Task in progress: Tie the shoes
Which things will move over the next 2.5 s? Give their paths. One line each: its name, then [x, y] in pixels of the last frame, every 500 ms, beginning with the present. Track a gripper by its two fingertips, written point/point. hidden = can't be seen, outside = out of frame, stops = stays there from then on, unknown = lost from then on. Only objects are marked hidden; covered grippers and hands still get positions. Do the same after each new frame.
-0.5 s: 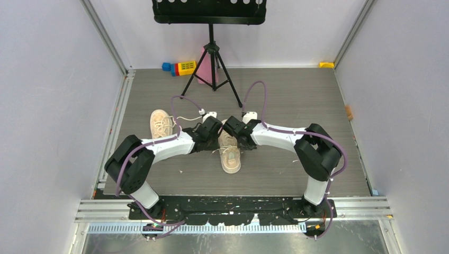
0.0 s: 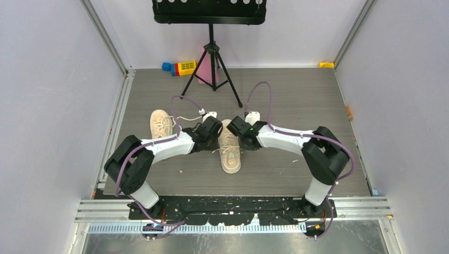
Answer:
robot's left gripper: [214, 145]/[214, 145] [192, 138]/[210, 140] [167, 134]/[188, 132] [162, 128]/[182, 127] [155, 128]/[175, 129] [155, 123]/[174, 124]
robot's right gripper: [250, 146]/[250, 146] [249, 135]/[267, 136] [275, 116]/[295, 122] [286, 119]/[306, 125] [292, 122]/[311, 127] [297, 123]/[315, 128]

